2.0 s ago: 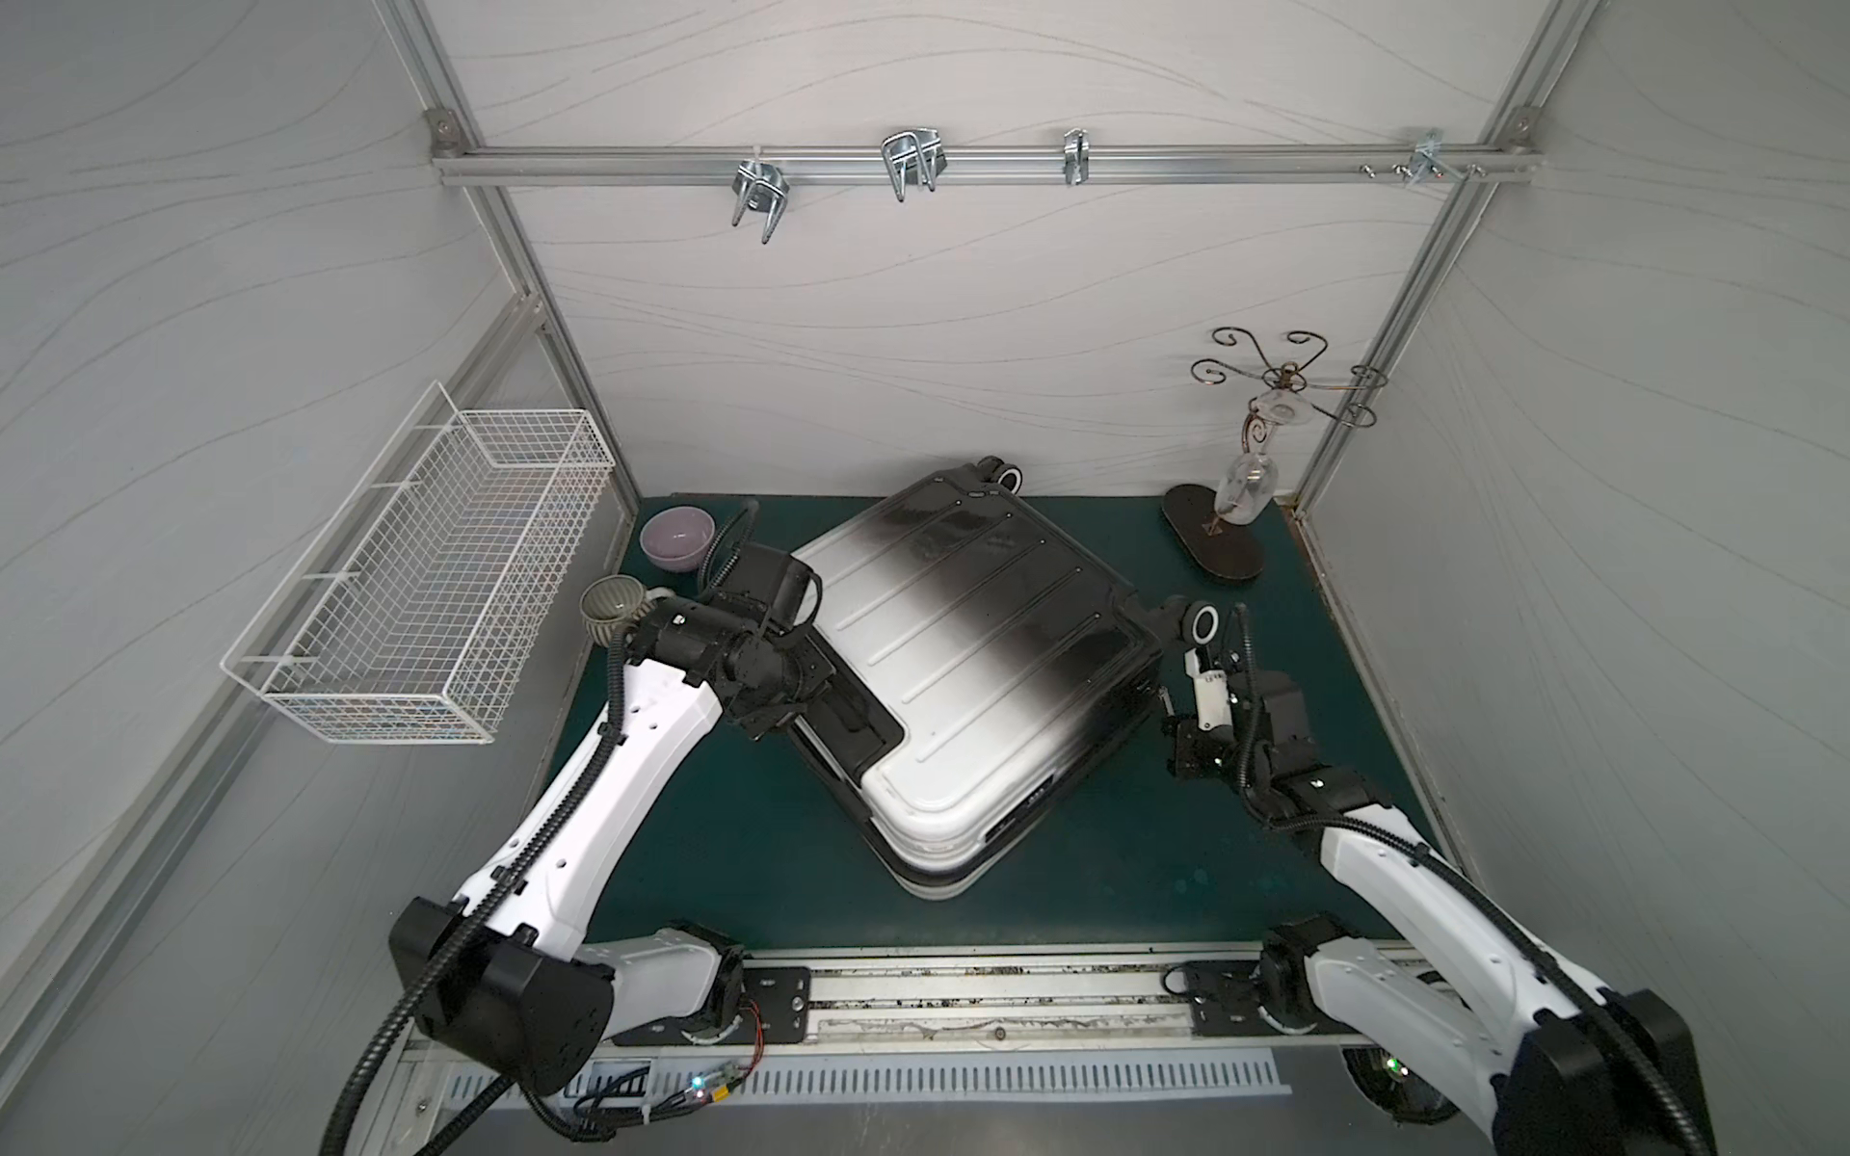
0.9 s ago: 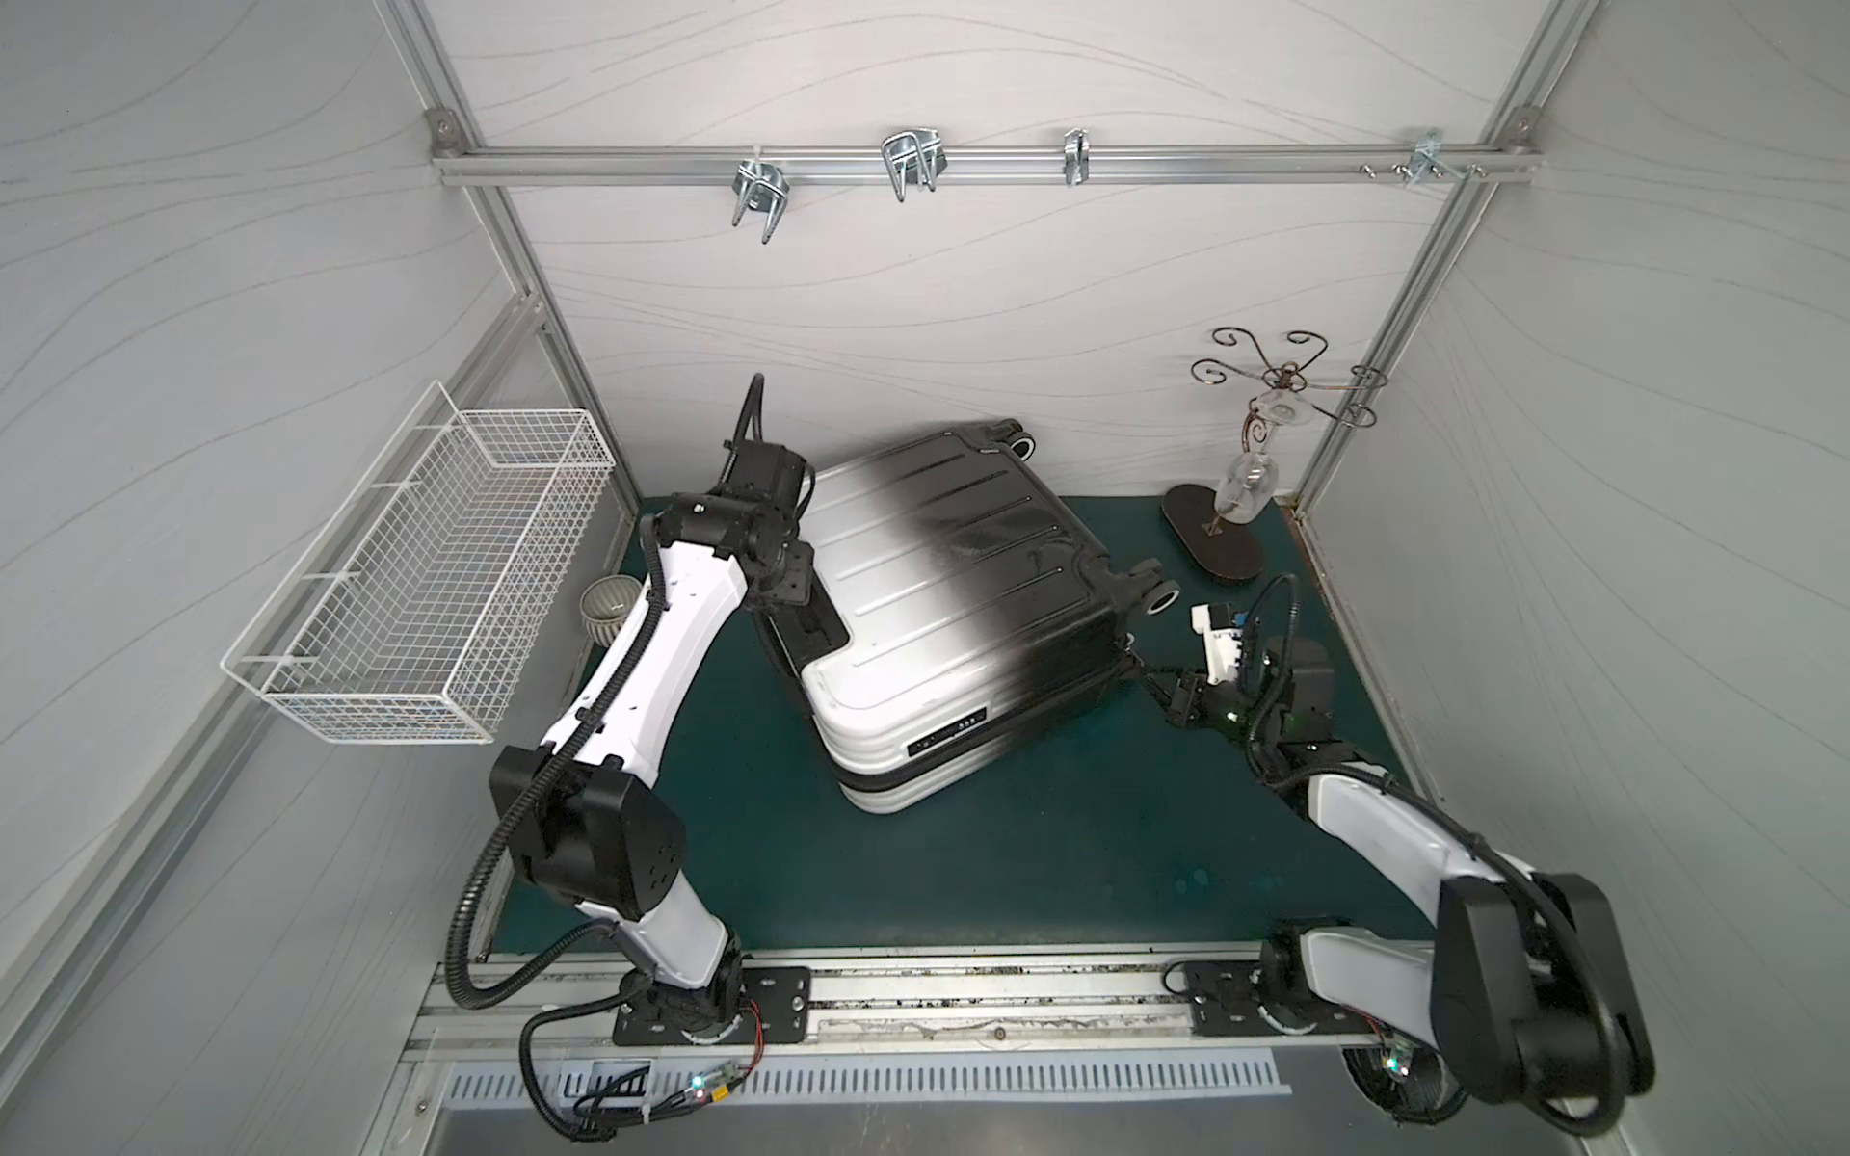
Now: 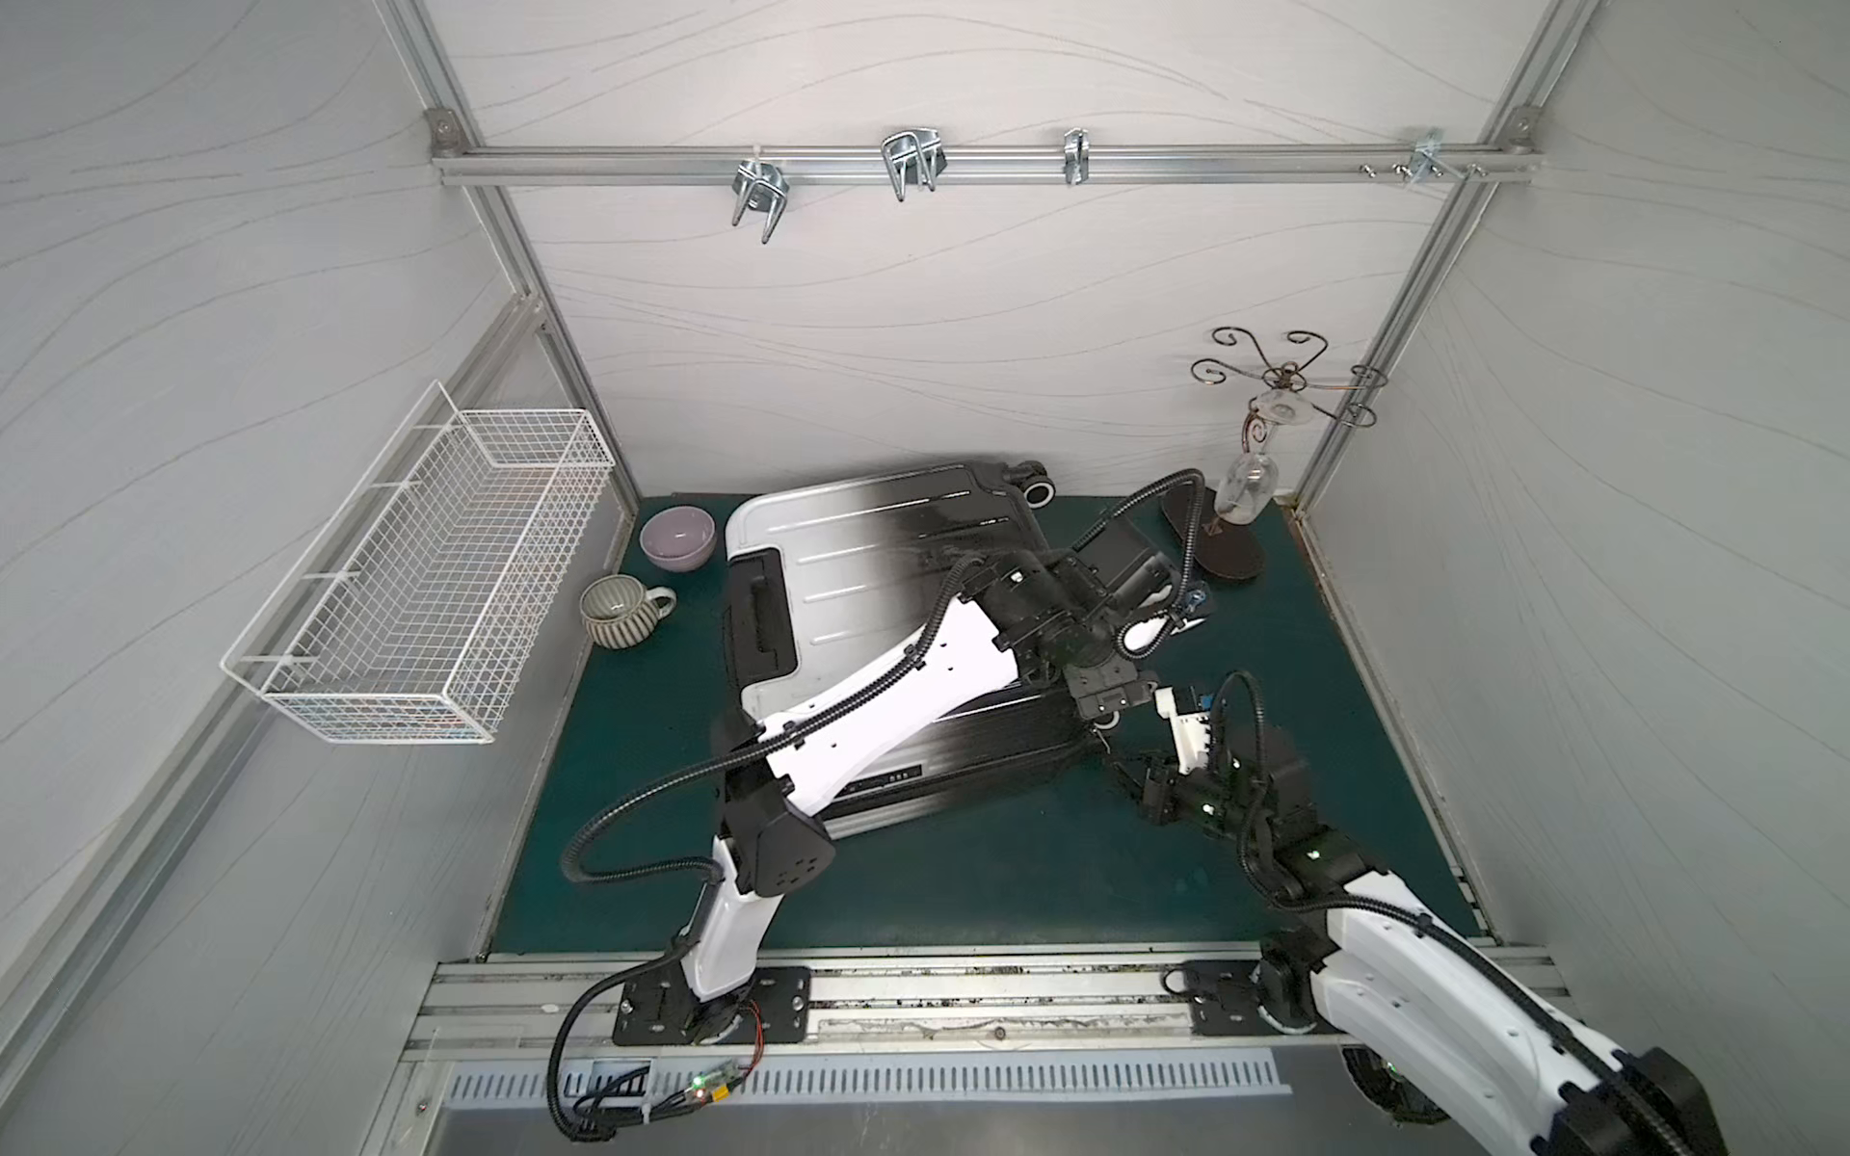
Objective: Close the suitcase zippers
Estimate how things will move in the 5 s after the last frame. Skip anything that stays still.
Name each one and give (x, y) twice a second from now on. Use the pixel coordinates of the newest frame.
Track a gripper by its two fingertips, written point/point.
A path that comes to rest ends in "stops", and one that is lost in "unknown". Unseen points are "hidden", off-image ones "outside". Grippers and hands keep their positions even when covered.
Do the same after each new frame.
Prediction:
black and white suitcase: (914, 642) (914, 642) (882, 646) (851, 651) (841, 644) (842, 633) (831, 638) (824, 639) (820, 635) stops
left gripper: (1101, 720)/(1130, 705) (1104, 717)/(1133, 705) (1061, 725)/(1090, 711) (1017, 734)/(1046, 717) (1004, 723)/(1033, 706) (1007, 705)/(1036, 688) (993, 714)/(1021, 696) (984, 713)/(1013, 695) (981, 701)/(1009, 682) (977, 689)/(1006, 669) (977, 688)/(1006, 668)
right gripper: (1107, 763)/(1116, 751) (1104, 763)/(1113, 751) (1108, 735)/(1115, 724) (1112, 708)/(1118, 696) (1072, 724)/(1077, 711) (1015, 755)/(1018, 742) (998, 751)/(1004, 739) (993, 746)/(999, 734) (997, 732)/(1002, 721) (1000, 719)/(1005, 707) (1000, 717)/(1006, 705)

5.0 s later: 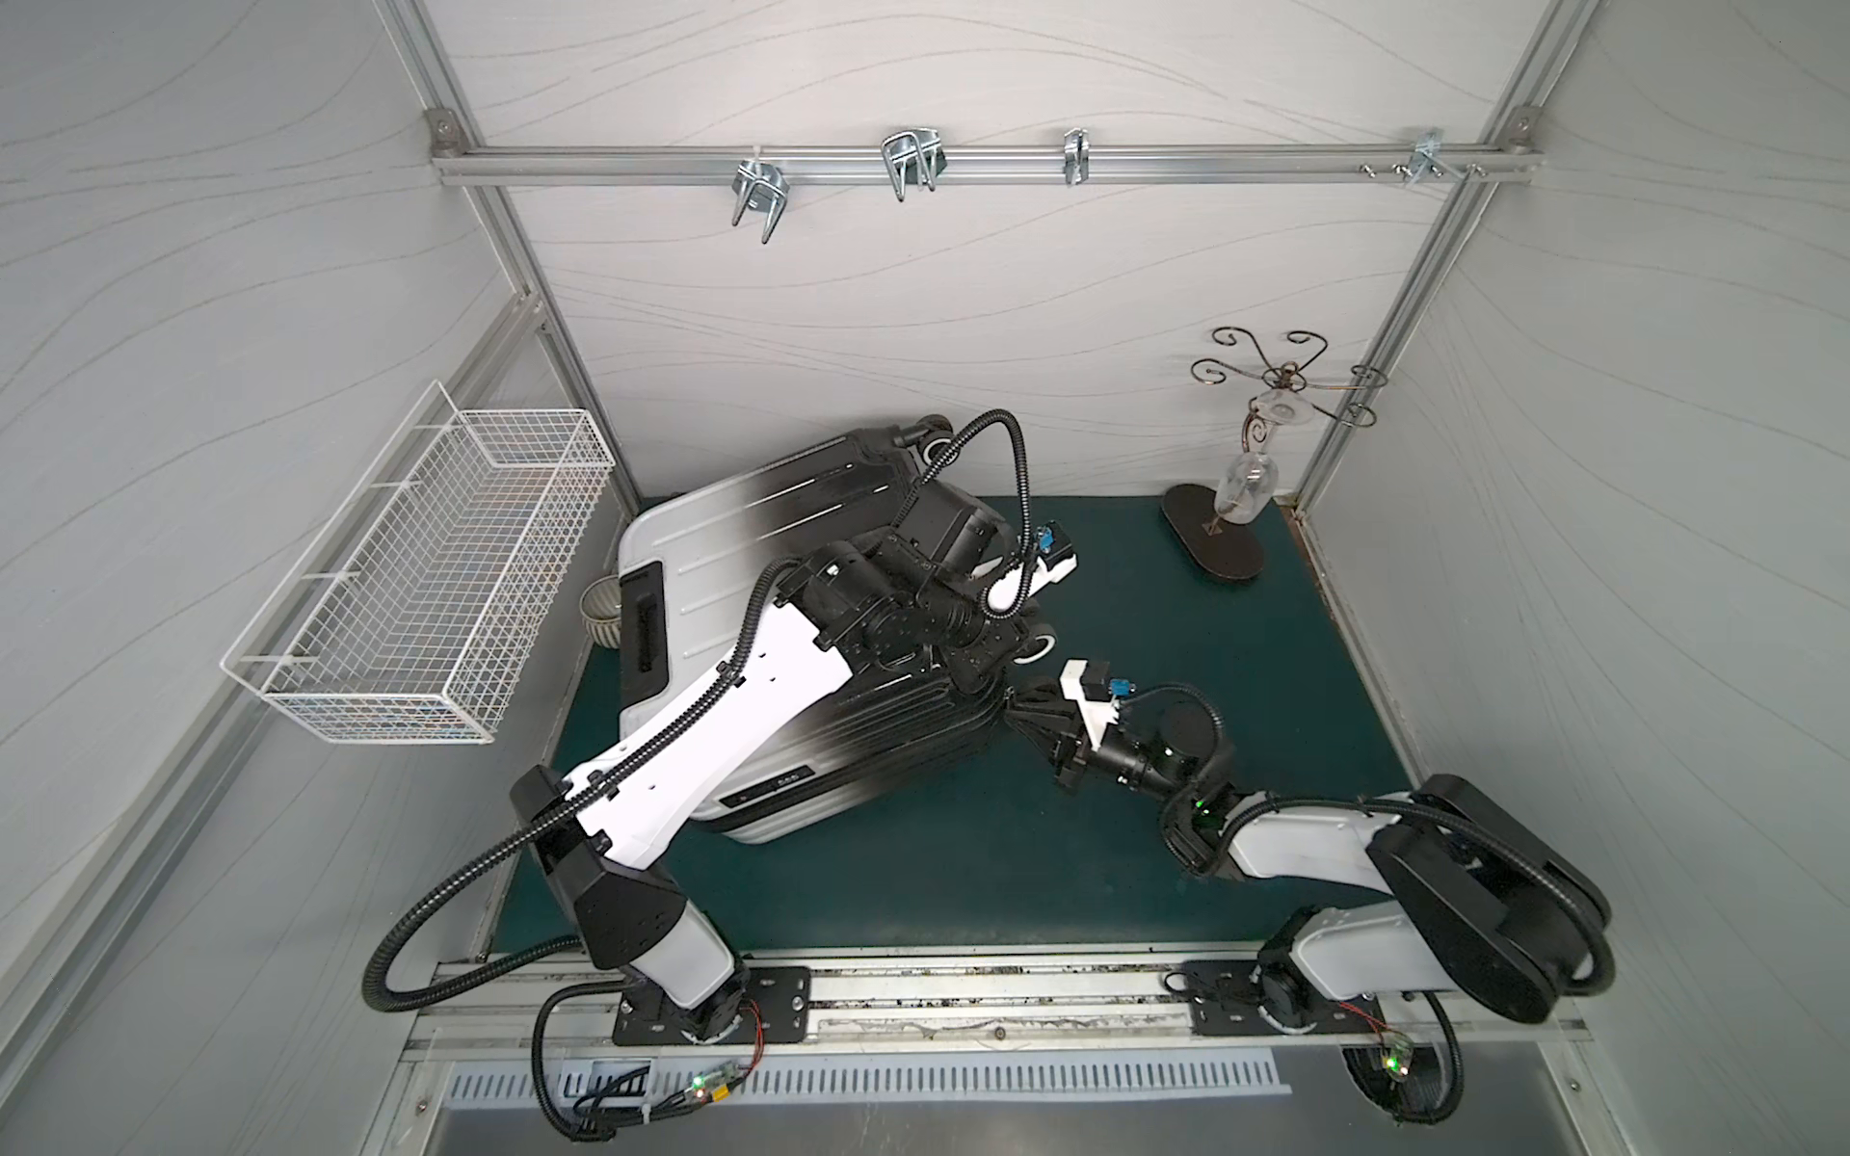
black and white suitcase: (812, 630) (841, 644) (861, 670) (770, 661) (745, 657) (743, 656) (756, 654) (879, 642) (917, 636) (883, 638) (859, 642)
left gripper: (977, 688)/(1006, 668) (1012, 705)/(1041, 685) (1020, 775)/(1052, 754) (926, 791)/(956, 771) (813, 700)/(832, 675) (738, 732)/(758, 708) (733, 735)/(754, 712) (793, 671)/(810, 646) (842, 625)/(852, 597) (829, 636)/(842, 610) (798, 662)/(818, 642)
right gripper: (1000, 717)/(1006, 705) (1049, 714)/(1052, 696) (1081, 636)/(1084, 621) (1108, 609)/(1110, 597) (1023, 620)/(1033, 595) (952, 758)/(947, 739) (931, 790)/(922, 771) (931, 815)/(922, 795) (985, 768)/(985, 752) (1011, 732)/(1014, 716) (1006, 728)/(1003, 711)

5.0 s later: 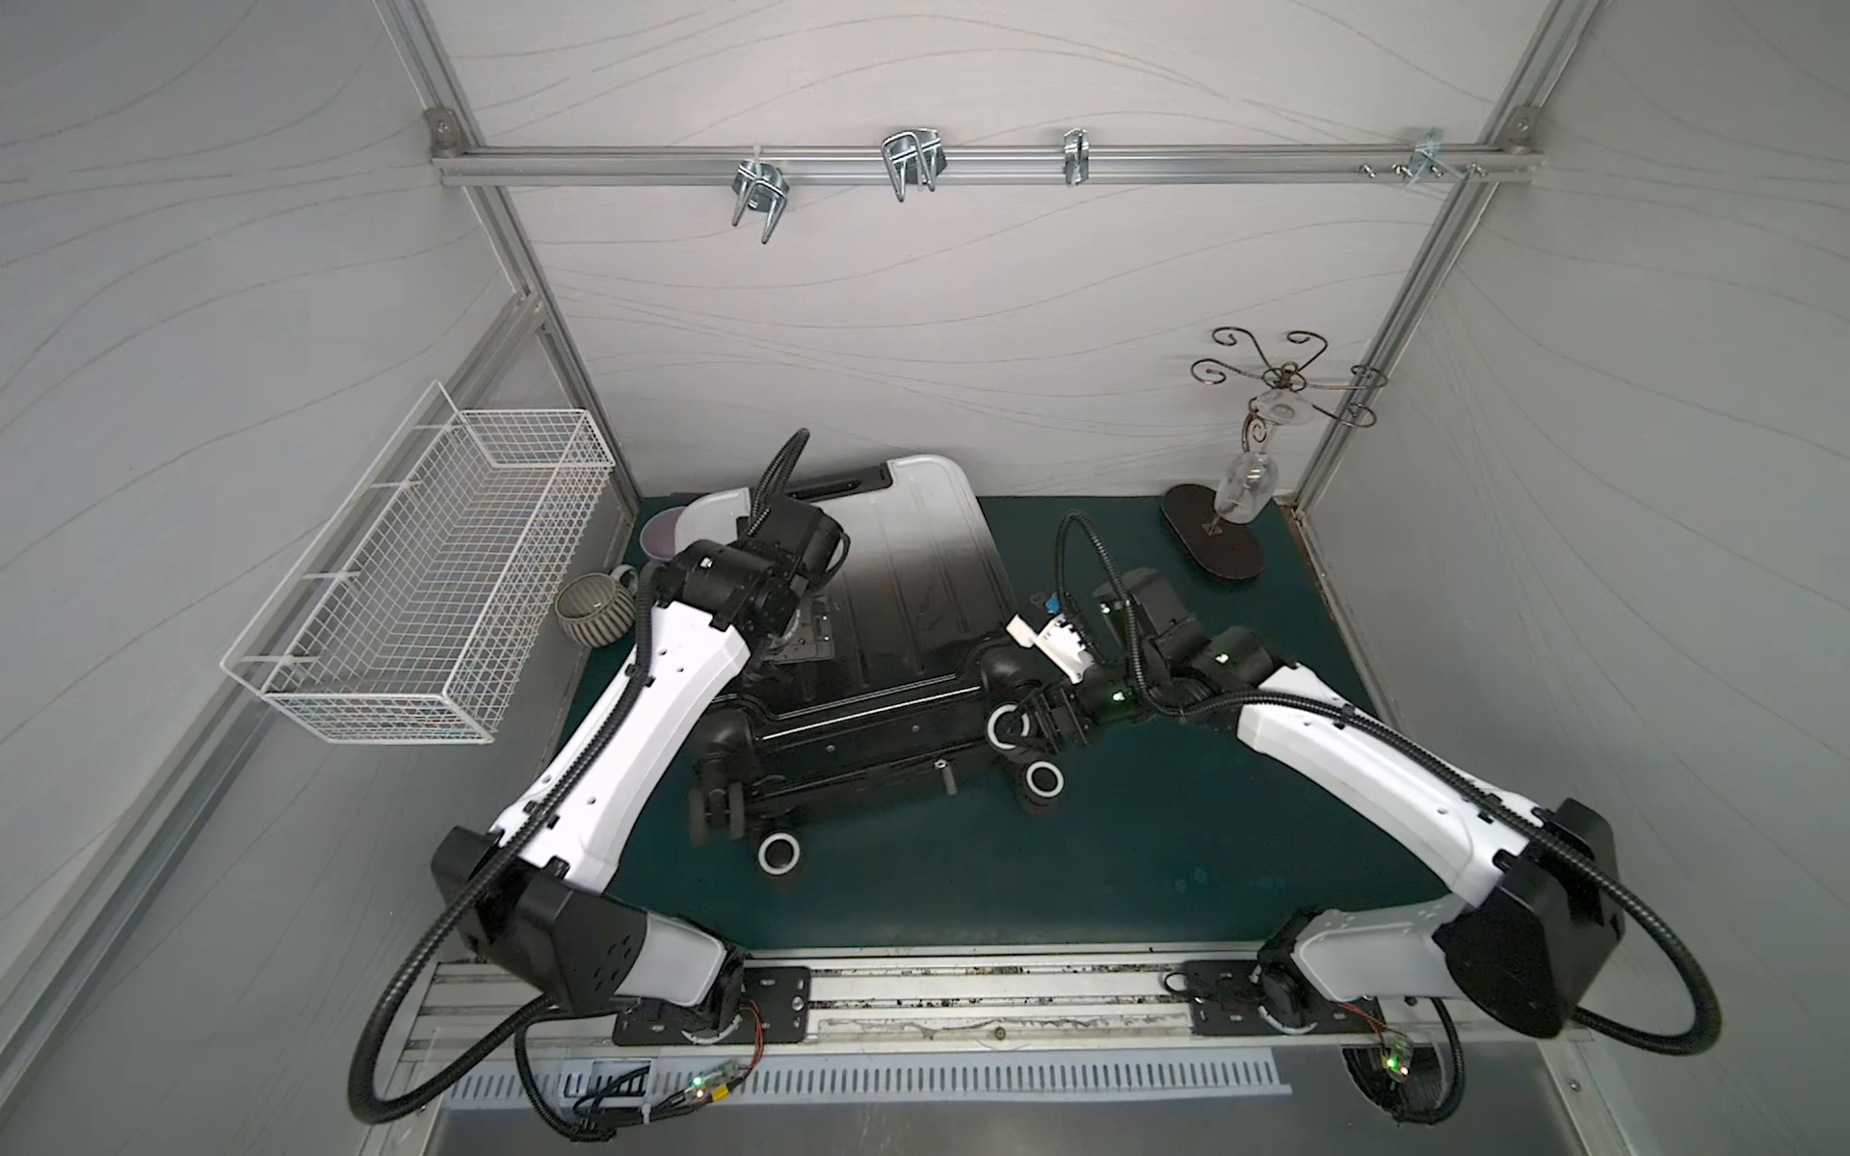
black and white suitcase: (859, 642) (846, 642) (842, 639) (837, 625) (844, 606) (847, 601) (850, 601) (853, 604) (848, 600) (849, 605) (896, 595)
left gripper: (798, 662)/(818, 642) (1019, 753)/(1042, 740) (1053, 769)/(1079, 759) (1023, 733)/(1049, 721) (1023, 675)/(1050, 661) (1023, 642)/(1052, 627) (1029, 639)/(1058, 624) (1035, 636)/(1064, 621) (1024, 639)/(1053, 625) (1004, 665)/(1033, 651) (1026, 725)/(1053, 712)
right gripper: (1006, 728)/(1003, 711) (1112, 723)/(1111, 704) (1123, 738)/(1123, 718) (1075, 746)/(1076, 729) (1000, 760)/(1006, 738) (971, 760)/(991, 717) (936, 711)/(951, 694) (942, 702)/(960, 688) (979, 681)/(995, 669) (1046, 653)/(1057, 640) (1072, 653)/(1078, 637)

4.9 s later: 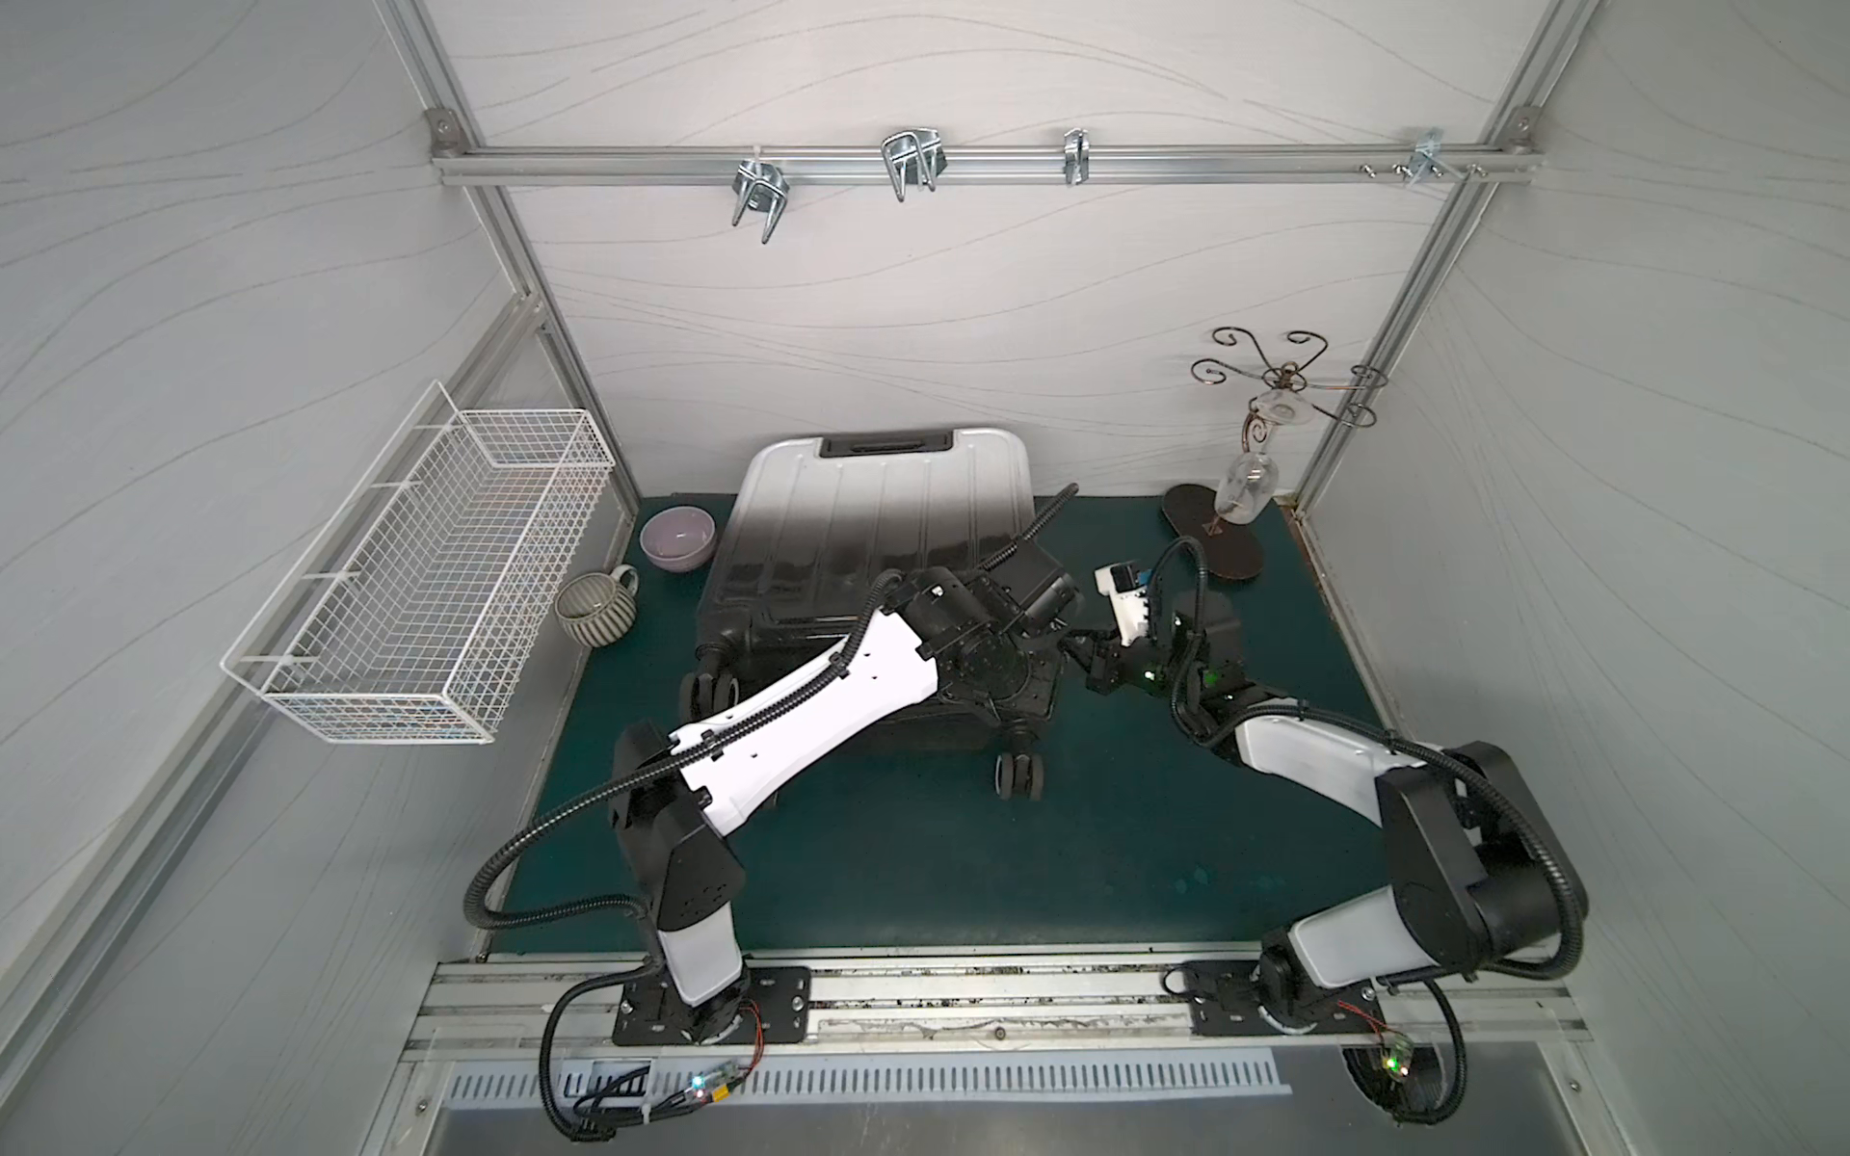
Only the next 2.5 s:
black and white suitcase: (879, 595) (963, 592) stops
left gripper: (1009, 714)/(1038, 702) (1093, 772)/(1116, 751) (825, 642)/(834, 612) (771, 714)/(768, 680) (783, 710)/(780, 677) (789, 701)/(786, 669)
right gripper: (1058, 650)/(1064, 636) (1130, 662)/(1133, 642) (1195, 670)/(1197, 645) (1187, 711)/(1187, 678) (1178, 696)/(1178, 662) (1163, 684)/(1160, 649)

